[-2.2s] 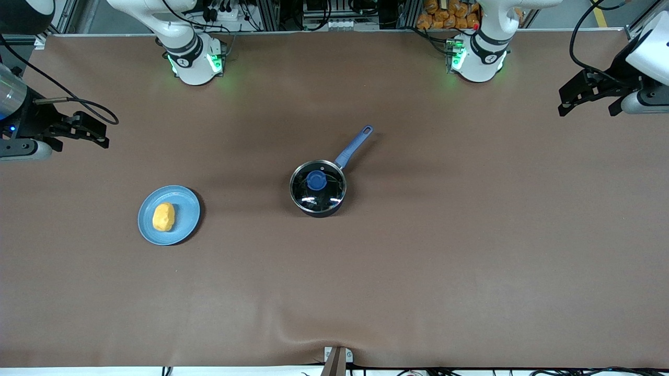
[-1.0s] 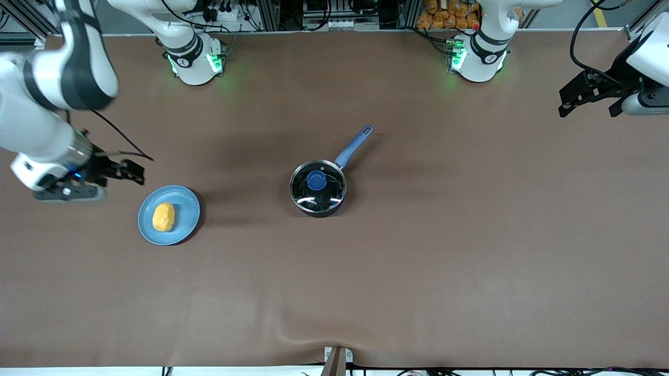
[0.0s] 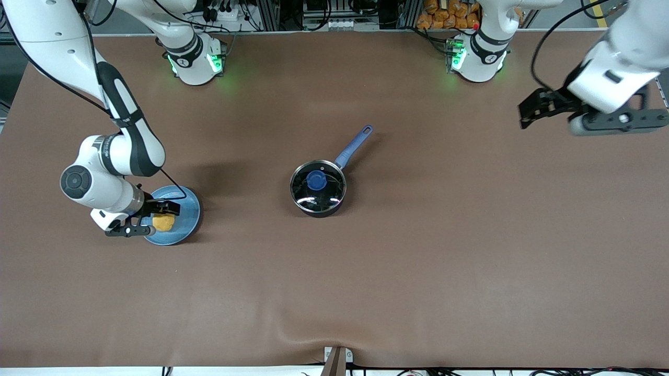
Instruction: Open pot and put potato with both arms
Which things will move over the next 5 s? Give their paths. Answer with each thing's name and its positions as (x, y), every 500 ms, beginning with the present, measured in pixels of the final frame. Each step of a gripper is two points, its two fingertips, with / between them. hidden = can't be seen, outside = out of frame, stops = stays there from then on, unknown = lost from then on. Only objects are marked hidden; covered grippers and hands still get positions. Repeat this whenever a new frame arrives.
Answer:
yellow potato: (163, 217) (160, 218) (150, 212) (110, 178) (86, 157) stops
robot's left gripper: (523, 126)/(567, 124) (475, 142)/(517, 140) (410, 156)/(449, 153) (361, 167)/(396, 158) (328, 177)/(359, 168) (307, 182)/(336, 173) (303, 186)/(332, 177) (301, 186)/(329, 179) (304, 186)/(326, 181) stops
robot's right gripper: (149, 213)/(175, 212) (157, 217)/(178, 216) (145, 211)/(161, 210) (94, 173)/(115, 172) (83, 153)/(107, 151) (85, 155)/(108, 152) (83, 155)/(106, 152) stops

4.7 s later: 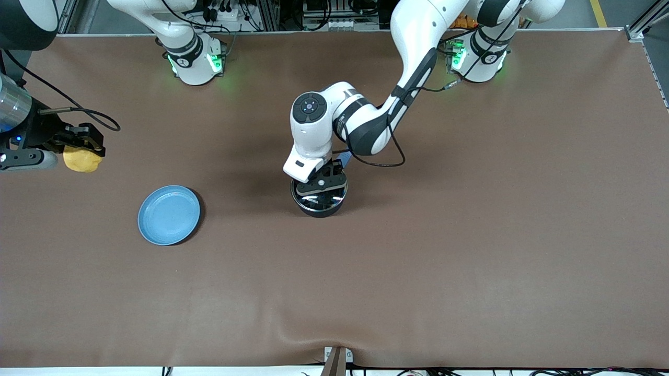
yellow potato: (83, 157) (83, 157) (99, 159) (205, 180) hidden hidden hidden hidden hidden (309, 195) (309, 195)
glass lid with blue knob: (319, 184) (328, 184) (375, 190) (438, 209) (474, 213) (483, 212) (496, 214) stops
robot's left gripper: (308, 185)/(326, 181) (314, 183)/(335, 181) (361, 187)/(385, 186) (427, 207)/(453, 207) (466, 210)/(492, 212) (473, 209)/(499, 213) (488, 211)/(513, 215) (490, 215)/(514, 219) (481, 220)/(503, 223) (491, 219)/(511, 221) (494, 215)/(513, 218)
robot's right gripper: (79, 154)/(102, 152) (79, 154)/(102, 152) (92, 156)/(115, 153) (199, 176)/(220, 175) (275, 183)/(292, 184) (299, 188)/(315, 189) (306, 191)/(321, 192) (306, 192)/(323, 193) (293, 193)/(320, 195) (217, 170)/(252, 169) (132, 133)/(172, 128)

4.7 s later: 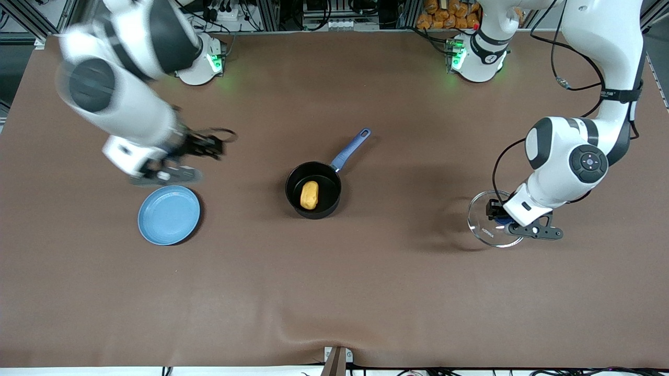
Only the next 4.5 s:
robot's left gripper: (491, 218)/(510, 220) (496, 213)/(515, 216) (491, 211)/(509, 214) (490, 218)/(518, 221) (513, 220)/(547, 222) (535, 213)/(573, 215) (547, 191)/(587, 194) (543, 173)/(586, 177) (553, 146)/(598, 148) (564, 124)/(611, 125)
robot's right gripper: (181, 159)/(217, 156) (115, 126)/(156, 120) (31, 126)/(73, 120) (32, 138)/(73, 132) (49, 139)/(90, 133) stops

